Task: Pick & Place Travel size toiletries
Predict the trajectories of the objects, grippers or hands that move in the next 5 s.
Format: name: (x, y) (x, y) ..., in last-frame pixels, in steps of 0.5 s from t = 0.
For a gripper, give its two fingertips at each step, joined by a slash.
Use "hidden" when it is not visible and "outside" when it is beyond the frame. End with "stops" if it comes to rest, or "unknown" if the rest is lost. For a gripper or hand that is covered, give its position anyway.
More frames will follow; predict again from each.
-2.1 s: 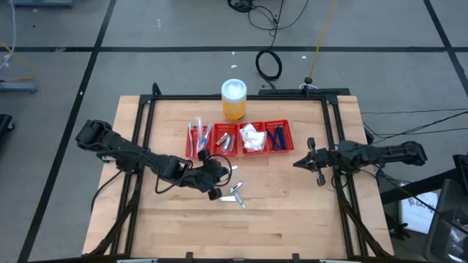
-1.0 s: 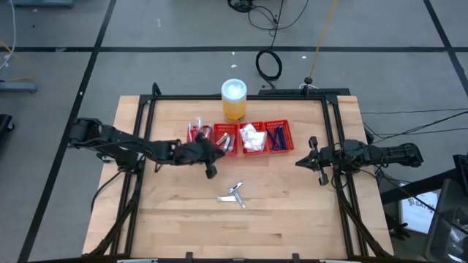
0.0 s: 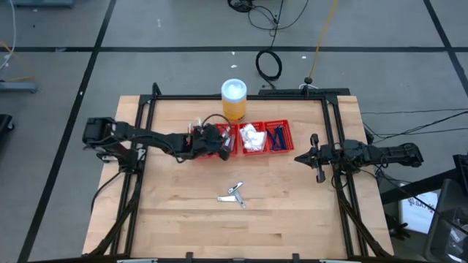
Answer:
robot's left gripper: (224, 136)/(225, 137) (226, 138)/(228, 139) (226, 138)/(228, 139) (225, 137)/(229, 140) (244, 149)/(246, 154) (241, 182)/(241, 188) (230, 191)/(233, 199) (226, 194)/(227, 206) (223, 194)/(224, 204) (225, 197)/(225, 203) (225, 199)/(225, 200)

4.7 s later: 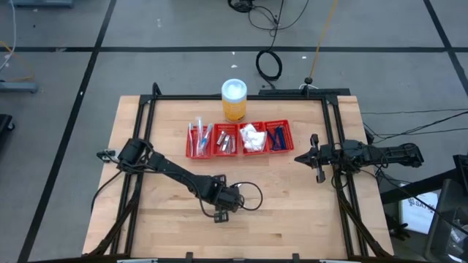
robot's left gripper: (225, 198)/(225, 202) (225, 198)/(225, 201) (225, 199)/(225, 201) (227, 201)/(227, 202) (230, 203)/(229, 205) (231, 197)/(231, 199) (227, 166)/(228, 168) (226, 138)/(227, 139) (227, 143)/(228, 143) (226, 139)/(227, 140) (227, 144)/(228, 145)

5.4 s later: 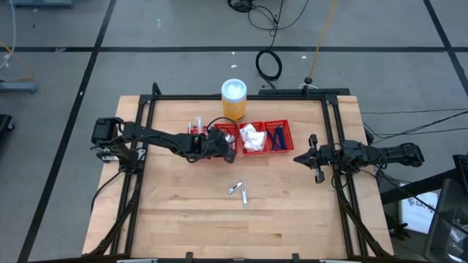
robot's left gripper: (227, 145)/(229, 145) (226, 143)/(229, 145) (226, 142)/(232, 147) (249, 166)/(250, 173) (252, 183)/(253, 190) (249, 182)/(252, 194) (233, 182)/(239, 194) (228, 181)/(235, 192) (230, 186)/(233, 191) stops

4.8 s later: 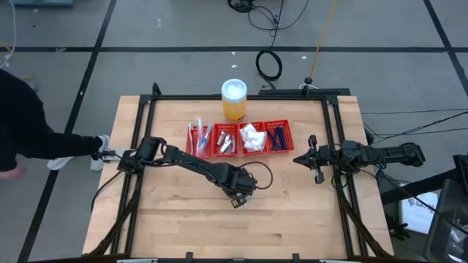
robot's left gripper: (231, 189)/(231, 190) (231, 189)/(232, 190) (233, 189)/(233, 190) (236, 183)/(237, 184) (234, 174)/(235, 175) (228, 153)/(229, 154) (225, 137)/(226, 137) (225, 137)/(227, 138) (224, 136)/(228, 139) (245, 158)/(246, 166) (251, 182)/(254, 196)

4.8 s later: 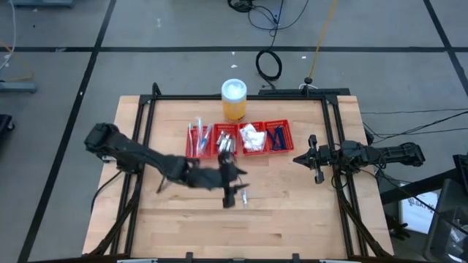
robot's left gripper: (249, 171)/(250, 182) (249, 189)/(253, 204) (250, 198)/(257, 207) (242, 200)/(248, 206) (229, 198)/(235, 203) (225, 196)/(230, 198) (220, 197)/(225, 198) (217, 195)/(221, 198) (223, 195)/(224, 196) (230, 178)/(231, 179) (228, 139)/(229, 139)

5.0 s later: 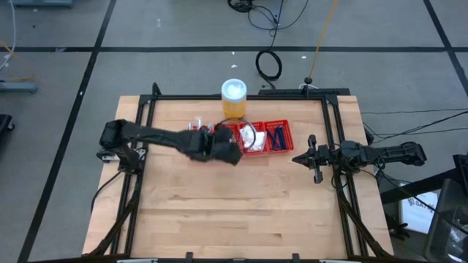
robot's left gripper: (228, 140)/(229, 140) (229, 138)/(229, 138) (227, 137)/(233, 141) (224, 138)/(231, 154) (195, 141)/(201, 156) (189, 142)/(189, 157) stops

